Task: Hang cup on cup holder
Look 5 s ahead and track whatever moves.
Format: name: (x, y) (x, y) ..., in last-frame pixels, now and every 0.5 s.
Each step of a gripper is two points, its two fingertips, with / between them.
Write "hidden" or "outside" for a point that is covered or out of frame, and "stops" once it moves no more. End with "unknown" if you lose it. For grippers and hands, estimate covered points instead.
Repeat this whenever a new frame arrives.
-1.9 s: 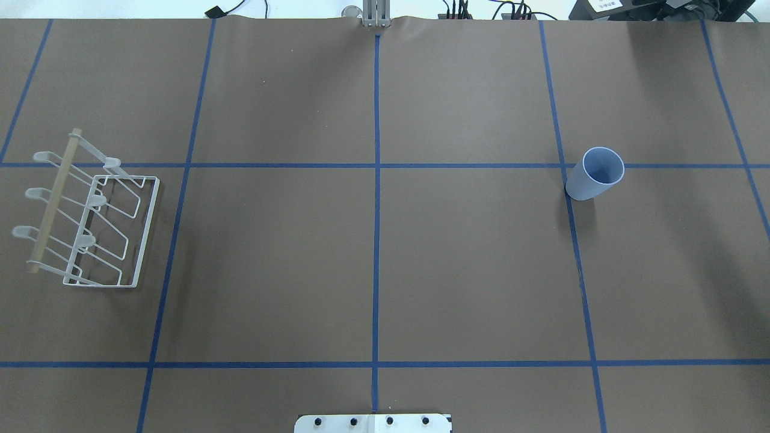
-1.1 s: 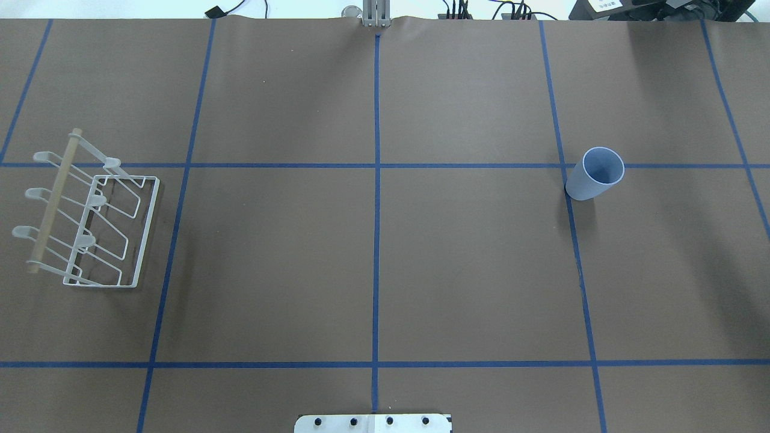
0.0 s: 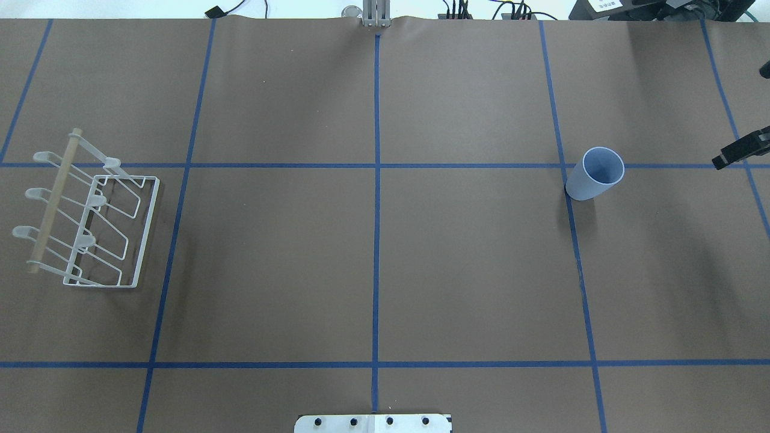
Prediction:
light blue cup: (594, 173) (594, 173) (594, 173) (594, 174) (593, 174) (589, 158) (581, 135) (527, 137) (446, 150) (388, 157) (354, 147)
robot's left gripper: outside outside outside outside outside outside outside outside/(31, 103) (129, 106)/(167, 89) (217, 121)/(249, 89) (245, 125)/(269, 75)
robot's right gripper: (718, 165)/(757, 151) (641, 164)/(681, 156) (617, 166)/(657, 160) (604, 178)/(643, 170) (606, 181)/(623, 178) (601, 170)/(603, 170) (596, 138)/(598, 138) (544, 145)/(546, 146) (462, 163)/(463, 164) (392, 177)/(394, 179) (356, 169)/(357, 171)

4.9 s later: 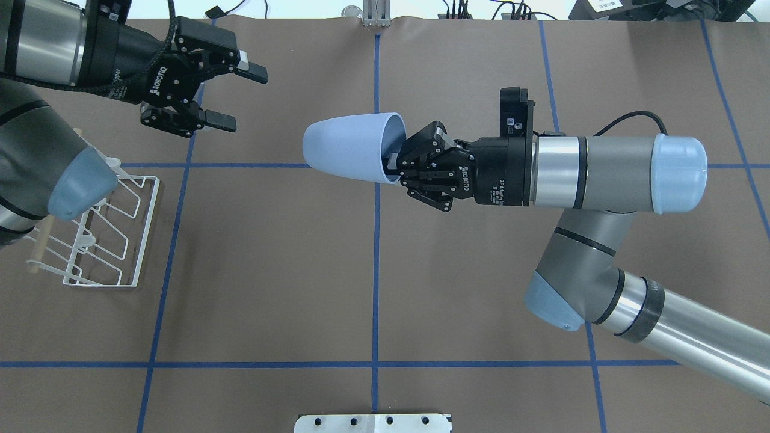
light blue cup: (355, 148) (350, 136) (342, 133) (329, 146) (321, 160) (320, 164) (324, 165) (320, 165) (272, 143) (181, 108) (93, 73)
robot's left gripper: (242, 125)/(267, 76) (267, 127)/(274, 59) (290, 144)/(289, 74) (296, 157)/(294, 84) (308, 184)/(307, 113) (308, 188)/(307, 118) (313, 182)/(312, 126) (311, 183)/(310, 128) (270, 154)/(269, 109) (162, 115)/(172, 83) (76, 73)/(89, 48)
robot's right gripper: (359, 169)/(360, 171) (352, 164)/(352, 167) (346, 160)/(346, 163) (335, 174)/(335, 177) (328, 188)/(328, 191) (329, 193)/(328, 196) (331, 192)/(330, 200) (359, 158)/(350, 217) (428, 159)/(421, 202) (511, 146)/(514, 171) (585, 125)/(600, 136)

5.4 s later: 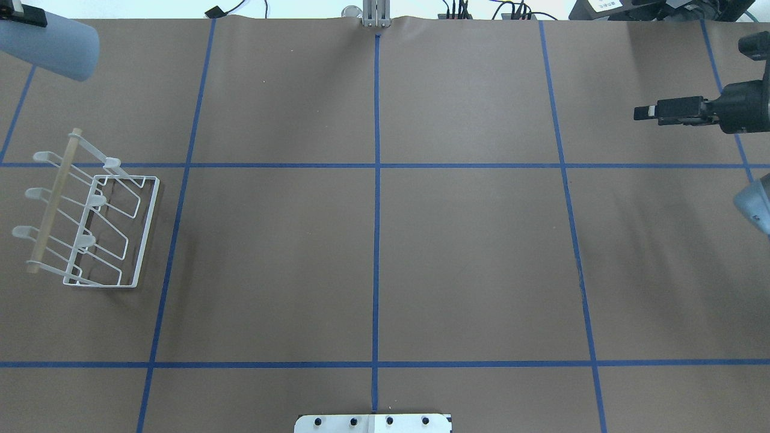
light blue cup: (48, 43) (56, 82) (63, 121) (83, 141) (99, 153) (109, 154) (117, 163) (130, 176) stops
robot's left gripper: (25, 41)/(47, 22) outside/(36, 41) (26, 110)/(69, 103) (57, 129)/(101, 125) (75, 141)/(118, 140) (87, 140)/(128, 139) (98, 152)/(138, 153) (92, 155)/(143, 157) (76, 139)/(129, 143) outside/(18, 128) outside
robot's right gripper: (632, 114)/(655, 119) (678, 113)/(711, 106) (692, 117)/(727, 106) (696, 114)/(730, 104) (695, 114)/(729, 104) (695, 114)/(729, 104) (692, 112)/(726, 102) (689, 110)/(723, 101) (696, 91)/(733, 83) (749, 76)/outside outside

